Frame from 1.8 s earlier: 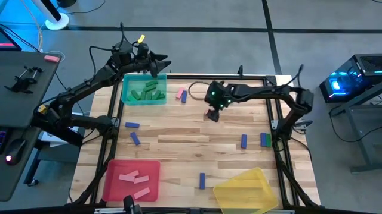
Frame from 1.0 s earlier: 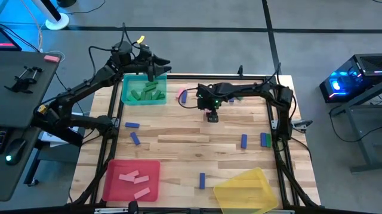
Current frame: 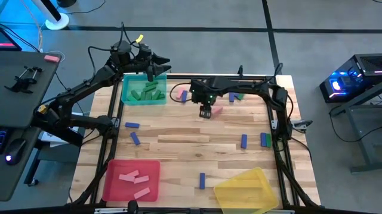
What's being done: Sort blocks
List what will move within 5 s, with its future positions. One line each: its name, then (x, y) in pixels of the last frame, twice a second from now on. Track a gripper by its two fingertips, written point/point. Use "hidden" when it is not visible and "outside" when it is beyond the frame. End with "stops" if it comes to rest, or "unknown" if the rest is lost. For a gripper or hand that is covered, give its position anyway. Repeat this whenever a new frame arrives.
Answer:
pink block: (217, 112) (217, 112) (217, 112) (217, 112) hidden (177, 92) (163, 120) (148, 160) (146, 171) stops
robot's left gripper: (170, 61)/(171, 67) (170, 62)/(171, 68) (170, 61)/(171, 68) (170, 61)/(171, 67) (165, 55)/(165, 63) (161, 77)/(159, 84) (143, 93)/(140, 101) (124, 89)/(119, 98) (125, 89)/(120, 97) (133, 90)/(131, 97) (136, 88)/(134, 97)
robot's right gripper: (203, 110)/(204, 105) (217, 114)/(218, 108) (215, 114)/(215, 108) (215, 112)/(215, 108) (214, 109)/(214, 108) (188, 86)/(188, 86) (172, 123)/(172, 123) (147, 164)/(147, 164) (147, 172)/(148, 167) (168, 170)/(169, 162) (216, 176)/(216, 176)

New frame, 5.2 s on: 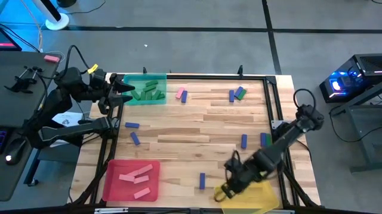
yellow tray: (245, 194) (245, 194) (243, 192) (240, 190) stops
robot's left gripper: (136, 88)/(134, 97) (136, 88)/(134, 97) (136, 88)/(134, 97) (136, 88)/(134, 97) (136, 88)/(134, 98) (136, 99)/(131, 109) (158, 93)/(158, 99) (176, 82)/(183, 85) (172, 90)/(179, 94) (175, 91)/(181, 94) (175, 92)/(180, 96)
robot's right gripper: (232, 187)/(232, 187) (229, 191)/(229, 191) (218, 189)/(218, 189) (212, 174)/(212, 174) (215, 177)/(215, 177) (204, 169)/(204, 169) (182, 114)/(182, 114) (203, 67)/(203, 67) (205, 67)/(205, 67) stops

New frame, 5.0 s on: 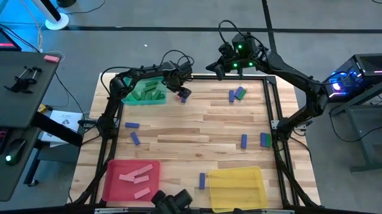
pink block: (180, 93) (180, 93) hidden hidden hidden hidden (184, 83) (169, 97) (151, 136) (131, 177) (138, 190)
robot's left gripper: (175, 92)/(180, 96) (174, 94)/(179, 97) (176, 93)/(180, 97) (176, 92)/(181, 96) (179, 95)/(183, 100) (180, 98)/(183, 101) (180, 85)/(181, 86) (166, 93)/(167, 95) (148, 138)/(148, 140) (127, 176)/(127, 178) (131, 183)/(130, 191)
robot's right gripper: (206, 68)/(206, 68) (206, 68)/(206, 68) (206, 68)/(206, 68) (206, 67)/(206, 67) (205, 67)/(205, 67) (204, 69)/(204, 69) (202, 65)/(202, 65) (201, 62)/(201, 62) (196, 83)/(196, 83) (189, 112)/(189, 112) (194, 135)/(194, 135)

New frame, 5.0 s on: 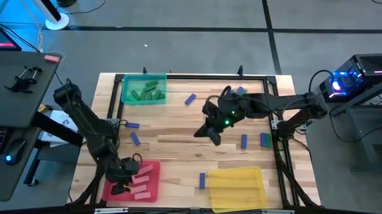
blue block: (244, 141) (244, 141) (244, 141) (244, 141) (244, 141) hidden (205, 133) (241, 192) (236, 196) stops
robot's left gripper: (131, 183)/(130, 191) (154, 141)/(155, 150) (162, 112)/(164, 120) (174, 99)/(177, 106) (176, 77)/(178, 82) (175, 81)/(175, 87) (172, 82)/(170, 88) (174, 86)/(173, 91) (176, 90)/(174, 96) (173, 94)/(171, 99) (170, 94)/(169, 100)
robot's right gripper: (194, 135)/(194, 135) (223, 143)/(223, 142) (243, 144)/(252, 139) (240, 141)/(249, 140) (241, 142)/(250, 142) (235, 133)/(236, 133) (205, 132)/(205, 132) (241, 195)/(242, 195) (234, 200)/(238, 196) (229, 188)/(237, 181) (190, 107)/(199, 108)

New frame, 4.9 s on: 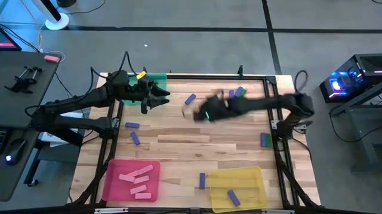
blue block: (190, 99) (191, 100) (192, 102) (192, 103) hidden (226, 179) (229, 189) (220, 193) (217, 196) stops
robot's left gripper: (170, 94)/(169, 101) (169, 92)/(167, 98) (169, 92)/(168, 98) (167, 95)/(164, 102) (153, 80)/(147, 89) (168, 81)/(165, 87) (176, 83)/(171, 88) (176, 85)/(171, 90) (175, 86)/(170, 92) (172, 88)/(166, 93) (172, 85)/(167, 90)
robot's right gripper: (199, 120)/(209, 119) (184, 99)/(192, 102) (183, 100)/(191, 102) (192, 105)/(193, 105) (216, 104)/(217, 104) (235, 160)/(236, 160) (235, 193)/(235, 192) (235, 200)/(241, 194) (246, 154)/(251, 150) (268, 144)/(268, 144) (267, 140)/(267, 140)

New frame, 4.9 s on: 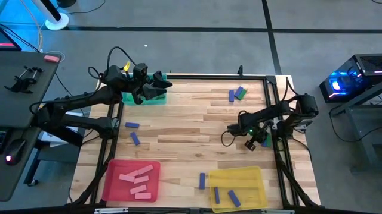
blue block: (263, 140) (261, 140) hidden hidden hidden (253, 138) stops
green block: (269, 140) (270, 141) (270, 141) (263, 145) (257, 149) (252, 151) hidden hidden (223, 115) stops
robot's left gripper: (172, 85)/(167, 90) (172, 84)/(167, 90) (172, 88)/(166, 94) (171, 90)/(165, 96) (172, 90)/(166, 97) (172, 91)/(166, 97) (172, 91)/(166, 97) (169, 93)/(161, 98) (163, 100)/(155, 105) (164, 104)/(158, 108) (163, 107)/(156, 112)
robot's right gripper: (265, 140)/(265, 140) (268, 139)/(268, 139) (271, 141)/(271, 141) (275, 144)/(275, 144) (269, 149)/(269, 149) (234, 154)/(234, 154) (220, 130)/(220, 130) (223, 118)/(223, 118) (218, 106)/(218, 106) (218, 112)/(224, 111) (220, 112)/(228, 115)

